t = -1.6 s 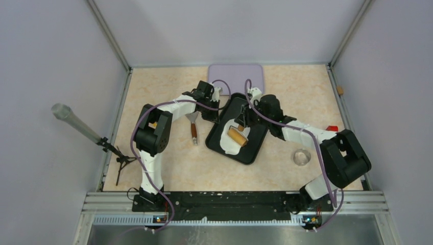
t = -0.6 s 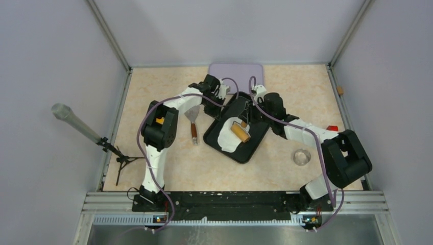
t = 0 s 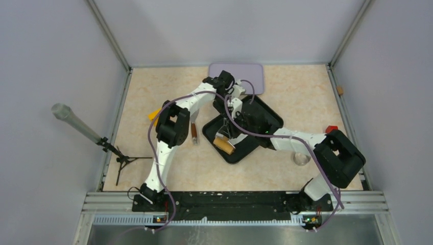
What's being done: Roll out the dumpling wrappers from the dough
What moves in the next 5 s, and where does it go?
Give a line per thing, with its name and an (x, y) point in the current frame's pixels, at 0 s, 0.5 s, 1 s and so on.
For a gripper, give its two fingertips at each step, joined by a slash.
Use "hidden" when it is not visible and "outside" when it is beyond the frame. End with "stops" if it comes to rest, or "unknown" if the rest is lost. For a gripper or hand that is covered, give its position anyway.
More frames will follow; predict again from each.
wooden dough roller: (226, 139) (226, 139) (228, 137) (237, 132) (234, 134) (232, 136) (237, 133) (236, 132) (233, 134) (229, 137) (237, 132)
robot's right gripper: (220, 132)/(222, 129) (234, 120)/(238, 119) (220, 130)/(224, 128) (239, 119)/(243, 118) (225, 128)/(229, 126) (234, 122)/(237, 120) (220, 130)/(223, 128) (228, 124)/(232, 122) (233, 121)/(237, 120) (224, 127)/(228, 125) (235, 121)/(238, 119)

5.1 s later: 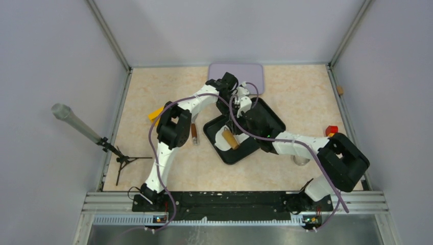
wooden dough roller: (233, 135) (239, 130) (229, 136) (227, 137) (232, 135) (234, 134) (229, 139) (238, 134) (229, 140) (232, 141) (256, 129)
robot's right gripper: (228, 124)/(231, 122) (237, 118)/(241, 117) (216, 131)/(220, 129) (237, 118)/(240, 117) (217, 130)/(221, 128) (233, 122)/(237, 120) (220, 132)/(223, 130) (233, 123)/(237, 121) (213, 138)/(216, 135) (229, 126)/(232, 124) (250, 122)/(253, 120)

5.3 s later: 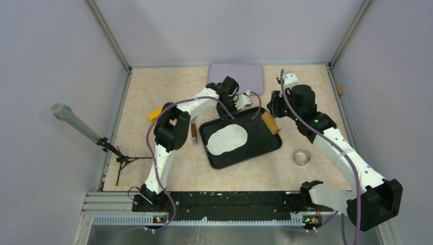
wooden dough roller: (273, 118) (280, 114) (286, 110) (285, 113) (287, 116) stops
metal ring cutter: (302, 157) (302, 157) (302, 157) (302, 157) (302, 157) (302, 157) (301, 157) (300, 157) (299, 155) (298, 140) (283, 136)
robot's left gripper: (226, 119)/(226, 119) (222, 103)/(229, 117) (198, 100)/(211, 113) (197, 106)/(210, 117) stops
robot's right gripper: (268, 105)/(273, 104) (285, 96)/(289, 96) (288, 95)/(293, 96) (287, 98)/(293, 100) (289, 109)/(303, 113) (295, 116)/(310, 113) (300, 148)/(311, 139) (303, 155)/(307, 151) (304, 150)/(304, 150) (304, 136)/(304, 136) (289, 129)/(289, 129)

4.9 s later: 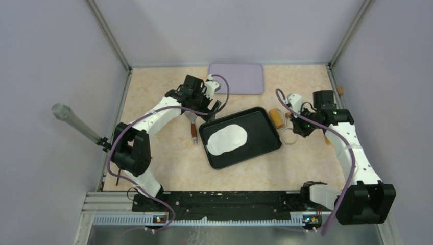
metal ring cutter: (289, 137) (247, 133) (218, 137) (217, 141) (219, 144) stops
robot's left gripper: (200, 107)/(214, 118) (177, 100)/(192, 105) (168, 104)/(183, 108) (169, 103)/(184, 107) (170, 103)/(185, 107) (170, 104)/(185, 108) (170, 104)/(185, 107) (170, 104)/(185, 108) (184, 107)/(195, 113) (212, 134)/(212, 134) (214, 141)/(214, 141)
robot's right gripper: (293, 131)/(293, 131) (246, 124)/(246, 124) (222, 132)/(222, 132) (220, 135)/(220, 135) (222, 137)/(222, 137) (223, 138)/(223, 138) (221, 138)/(221, 138) (221, 138)/(222, 136) (226, 121)/(227, 120) (224, 139)/(224, 139) (222, 141)/(222, 141)

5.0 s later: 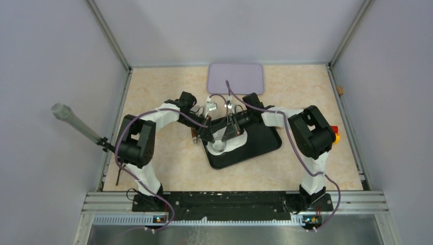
robot's left gripper: (214, 141)/(214, 141) (215, 143)/(215, 143) (216, 144)/(216, 144) (217, 143)/(217, 143) (218, 143)/(218, 143) (218, 143)/(218, 143) (218, 143)/(218, 143) (218, 132)/(220, 133) (201, 120)/(213, 125) (196, 125)/(203, 127) (204, 124)/(204, 124)
robot's right gripper: (222, 141)/(222, 141) (222, 143)/(222, 143) (222, 144)/(222, 144) (223, 143)/(223, 143) (224, 143)/(224, 143) (222, 143)/(222, 143) (221, 144)/(221, 144) (223, 142)/(225, 142) (249, 116)/(255, 109) (230, 134)/(229, 117) (226, 144)/(222, 128)

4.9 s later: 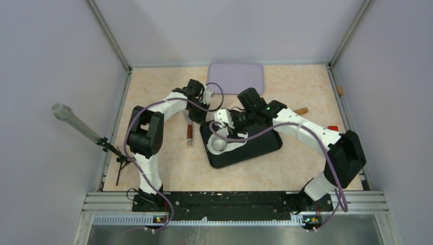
robot's right gripper: (227, 142)/(224, 126) (222, 147)/(217, 131) (223, 147)/(217, 132) (225, 147)/(220, 133) (225, 146)/(220, 133) stops

